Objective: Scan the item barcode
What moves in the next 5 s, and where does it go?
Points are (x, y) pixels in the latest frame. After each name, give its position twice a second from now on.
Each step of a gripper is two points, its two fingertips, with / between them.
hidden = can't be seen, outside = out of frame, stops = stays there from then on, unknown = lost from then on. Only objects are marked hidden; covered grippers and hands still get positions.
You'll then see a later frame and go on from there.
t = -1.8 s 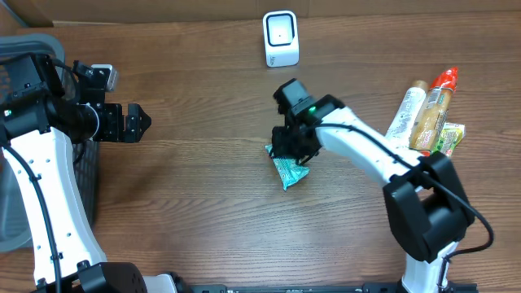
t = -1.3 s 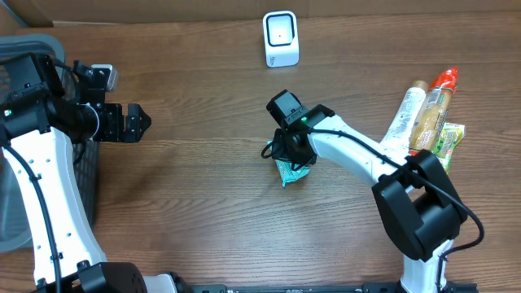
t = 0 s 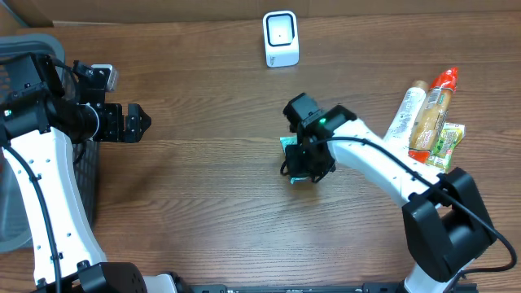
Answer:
right gripper: (292, 169)/(312, 173) (293, 169)/(311, 172) (295, 161)/(316, 165) (299, 150)/(325, 155) (285, 180)/(313, 181) (305, 159)/(318, 163) (310, 161)/(318, 167) (303, 160)/(313, 166) (292, 155)/(307, 161) (284, 153)/(302, 159) (285, 153)/(304, 162)

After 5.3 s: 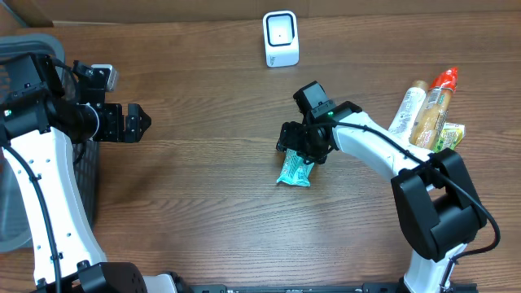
teal snack packet: (298, 164) (300, 162) (298, 163) (299, 161) (319, 156) (348, 147) (359, 155) (361, 158) (363, 158) (370, 160) (340, 164)
right gripper: (287, 149)/(310, 160) (284, 137)/(314, 142) (292, 167)/(323, 177) (298, 172)/(317, 180) (314, 155)/(327, 177) (339, 125)/(343, 177) (304, 175)/(319, 188) (308, 175)/(329, 174) (335, 172)/(358, 164) (352, 168)/(366, 164) (330, 164)/(345, 165)

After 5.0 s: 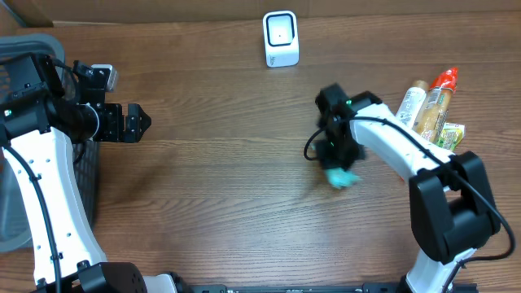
teal snack packet: (340, 164) (269, 155) (280, 170) (294, 165) (299, 159) (290, 158) (290, 158) (290, 158) (290, 158) (290, 158) (289, 152)
right gripper: (330, 164)/(345, 165) (265, 152)/(268, 156) (275, 166)/(279, 171) (293, 157)/(298, 161) (298, 150)/(323, 156) (274, 147)/(313, 153) (274, 139)/(330, 155) (265, 155)/(301, 161) (252, 132)/(269, 186) (277, 148)/(274, 187) (274, 148)/(282, 164)

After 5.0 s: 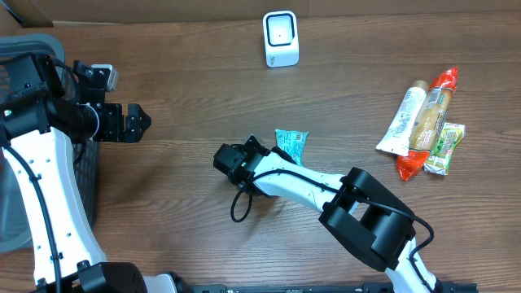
teal snack packet: (289, 152) (262, 122) (271, 139) (280, 157) (285, 167) (285, 167) (285, 167) (284, 166) (272, 134) (275, 30) (269, 30)
right gripper: (274, 148)/(282, 164) (257, 118)/(264, 128) (280, 133)/(290, 142) (302, 149)/(317, 157) (310, 153)/(324, 163) (288, 152)/(280, 172) (289, 156)/(281, 174) (288, 160)/(284, 171) (278, 131)/(275, 140) (281, 35)/(277, 45) (274, 29)/(270, 37)

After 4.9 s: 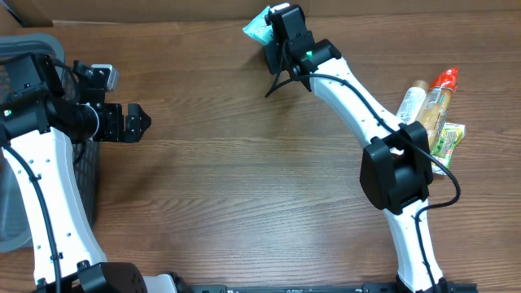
teal snack packet: (269, 30) (269, 29) (274, 34) (279, 40) (337, 51) (375, 87) (379, 105) stops
right gripper: (274, 29)/(270, 37) (274, 28)/(270, 37) (277, 33)/(274, 41) (282, 38)/(278, 46) (341, 49)/(337, 58) (375, 88)/(373, 97) (366, 96)/(390, 123) (374, 94)/(393, 109) (409, 115)/(410, 151) (411, 117)/(412, 157) (412, 120)/(413, 162)

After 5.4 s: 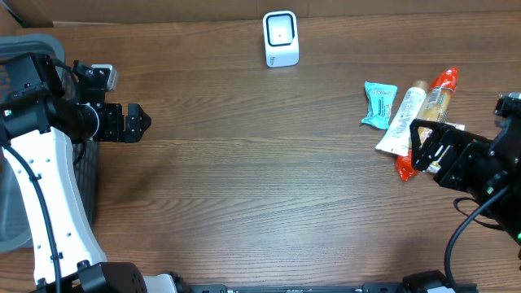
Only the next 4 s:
left gripper: (151, 121)/(147, 125) (151, 121)/(147, 125) (151, 121)/(147, 125) (151, 121)/(147, 125) (151, 121)/(147, 125) (151, 121)/(147, 125) (153, 120)/(150, 125) (119, 106)/(172, 117) (128, 142)/(190, 148)
right gripper: (414, 122)/(414, 166) (433, 115)/(470, 138) (417, 131)/(472, 133) (393, 155)/(441, 152) (380, 166)/(425, 162) stops

